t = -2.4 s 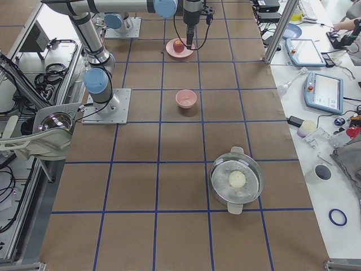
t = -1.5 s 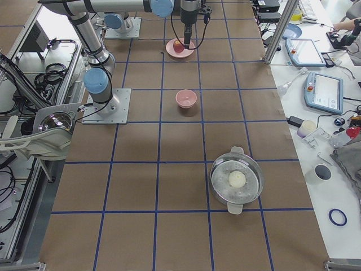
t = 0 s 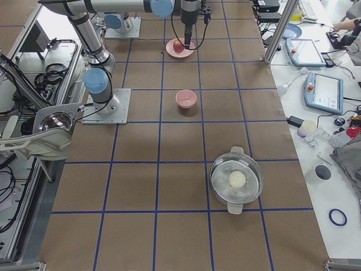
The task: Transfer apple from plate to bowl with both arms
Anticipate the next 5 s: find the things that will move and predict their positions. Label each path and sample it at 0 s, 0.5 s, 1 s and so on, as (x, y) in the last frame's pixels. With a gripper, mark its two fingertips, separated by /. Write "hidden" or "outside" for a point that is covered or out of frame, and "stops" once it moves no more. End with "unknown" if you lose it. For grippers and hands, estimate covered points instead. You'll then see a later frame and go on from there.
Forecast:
right gripper: (187, 49)/(187, 45) (187, 49)/(187, 46) (187, 50)/(187, 46) (188, 50)/(188, 46) (188, 50)/(188, 46) (191, 57)/(191, 53) (196, 70)/(196, 66) (201, 84)/(201, 79) (196, 92)/(196, 88) (192, 101)/(192, 96) (188, 110)/(188, 105)
left gripper: outside outside outside outside outside outside outside (184, 27)/(184, 23) (183, 34)/(183, 30) (182, 41)/(182, 37) (181, 48)/(181, 43)

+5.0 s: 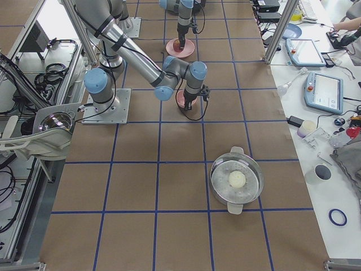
red apple: (178, 46) (184, 40) (188, 36) (190, 33) (191, 30) (192, 31) (192, 32) hidden (183, 63) (182, 67) (182, 71)
pink bowl: (186, 99) (189, 88) (190, 81) hidden hidden hidden hidden (183, 71) stops
right gripper: (188, 110)/(188, 105) (190, 99)/(190, 95) (191, 90)/(191, 86) (189, 85)/(189, 81) (187, 80)/(187, 76) (187, 81)/(187, 77) (190, 81)/(190, 76) (196, 76)/(196, 72) (201, 69)/(201, 65) (200, 66)/(200, 62) (198, 63)/(198, 58)
left gripper: (181, 48)/(181, 43) (187, 43)/(187, 38) (192, 38)/(191, 34) (194, 36)/(193, 31) (196, 33)/(195, 29) (196, 34)/(195, 29) (194, 39)/(193, 34) (191, 50)/(190, 46) (189, 65)/(187, 60) (188, 66)/(185, 59) (188, 61)/(183, 54)

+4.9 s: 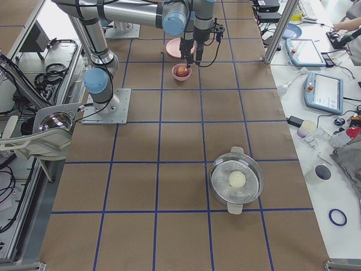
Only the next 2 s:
right gripper: (199, 64)/(199, 60) (197, 58)/(197, 54) (196, 52)/(196, 48) stops
left gripper: (188, 67)/(183, 58) (187, 45)/(181, 42) (185, 25)/(178, 27) outside outside

